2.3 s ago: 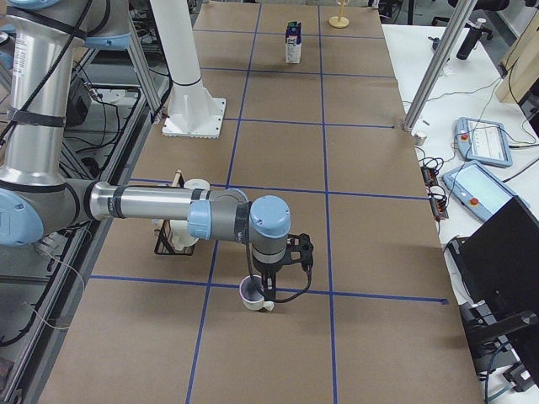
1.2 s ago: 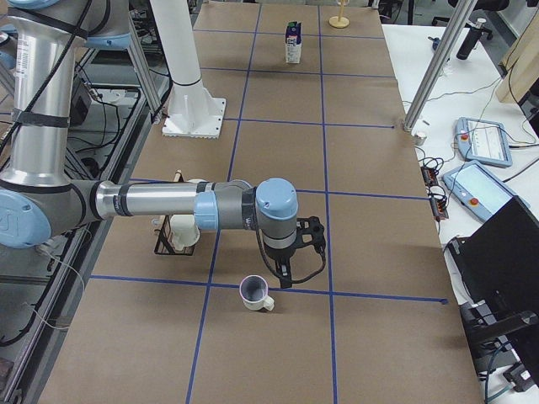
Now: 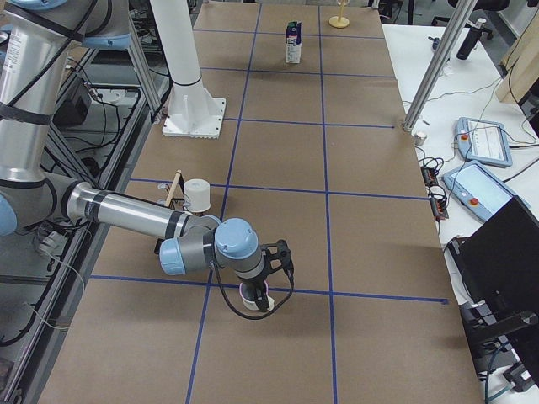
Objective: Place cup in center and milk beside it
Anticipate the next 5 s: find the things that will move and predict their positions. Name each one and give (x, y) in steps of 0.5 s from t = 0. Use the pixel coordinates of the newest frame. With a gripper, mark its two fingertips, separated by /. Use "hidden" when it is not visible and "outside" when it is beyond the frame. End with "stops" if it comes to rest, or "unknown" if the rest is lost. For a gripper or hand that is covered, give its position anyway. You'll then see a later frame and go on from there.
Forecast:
white cup: (254, 293) (254, 293) (257, 293) (274, 268) (304, 220) (321, 176) (308, 140) (295, 117) (284, 113) stops
robot's right gripper: (258, 273)/(265, 302) (253, 286)/(260, 312) (257, 293)/(262, 308) (270, 286)/(271, 288) (307, 243)/(308, 244) (328, 168)/(329, 169) (313, 130)/(313, 131) (291, 116)/(291, 116) (283, 113)/(282, 114) (288, 103)/(286, 110) (315, 96)/(315, 111)

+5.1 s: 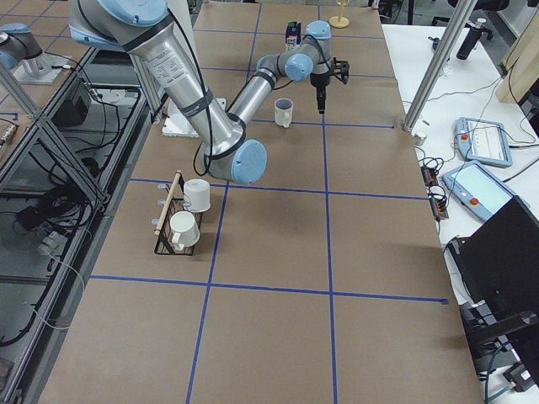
blue and white milk carton: (293, 43) (293, 43) (293, 43) (293, 43) (293, 43) (293, 43) (294, 48) (296, 54) (295, 66) (289, 86) (284, 92)
robot's left gripper: outside outside (303, 4)/(299, 10) (298, 17)/(294, 24) (294, 28)/(292, 36) (295, 36)/(293, 42) (296, 38)/(295, 42) (299, 37)/(298, 40) (297, 57)/(297, 61) (290, 76)/(290, 81) (286, 80)/(286, 85)
robot's right gripper: (321, 99)/(321, 114) (343, 144)/(351, 162) (329, 209)/(340, 232) (295, 259)/(302, 286) (291, 263)/(299, 290) (291, 263)/(298, 291) (291, 263)/(298, 291) (291, 263)/(298, 291) (290, 265)/(297, 293) stops

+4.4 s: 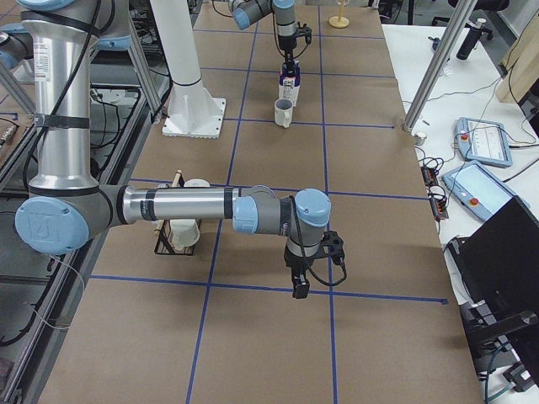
blue and white milk carton: (290, 85) (285, 91) (283, 92) stops
robot's left gripper: (292, 74)/(292, 79) (287, 79)/(287, 84) (288, 75)/(287, 84) (300, 48)/(296, 58) (315, 14)/(308, 24) outside outside outside stops

